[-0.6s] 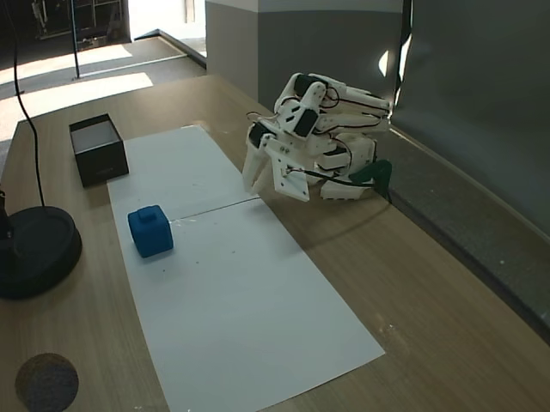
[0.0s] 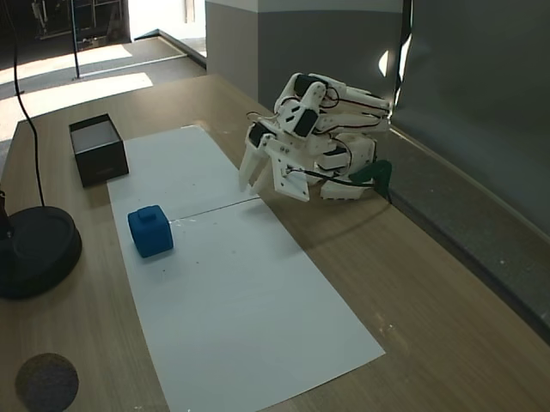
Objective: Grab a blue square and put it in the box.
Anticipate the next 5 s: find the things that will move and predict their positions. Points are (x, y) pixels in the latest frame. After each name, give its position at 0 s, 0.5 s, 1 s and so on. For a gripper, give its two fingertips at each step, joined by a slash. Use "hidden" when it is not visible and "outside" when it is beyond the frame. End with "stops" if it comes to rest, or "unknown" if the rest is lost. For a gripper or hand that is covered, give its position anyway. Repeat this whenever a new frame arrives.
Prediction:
blue cube: (150, 232) (150, 232) (150, 232) (150, 232) (150, 232) (150, 232) (150, 232) (144, 218) (129, 184) (117, 147) (108, 105)
gripper: (250, 194)/(246, 193) (250, 194)/(246, 193) (250, 194)/(246, 193) (247, 193)/(245, 192) (214, 156)/(199, 140) (216, 137)/(186, 127) (193, 193)/(156, 204) (178, 219)/(142, 231) (165, 221)/(146, 227) (119, 91)/(104, 84) (121, 86)/(109, 78)

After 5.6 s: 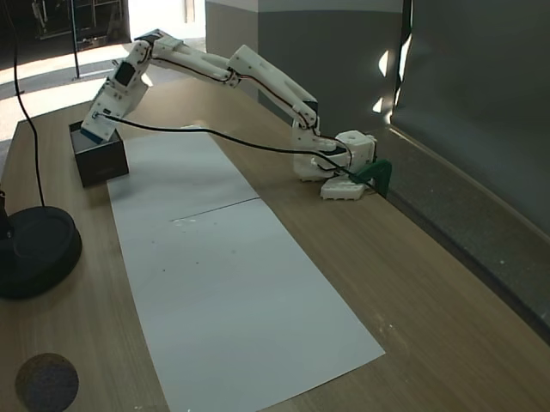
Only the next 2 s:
blue cube: (98, 129) (102, 151) stops
gripper: (103, 123)/(92, 115) (104, 131)/(86, 118) (105, 104)/(105, 104) (158, 17)/(158, 17) (235, 47)/(235, 47)

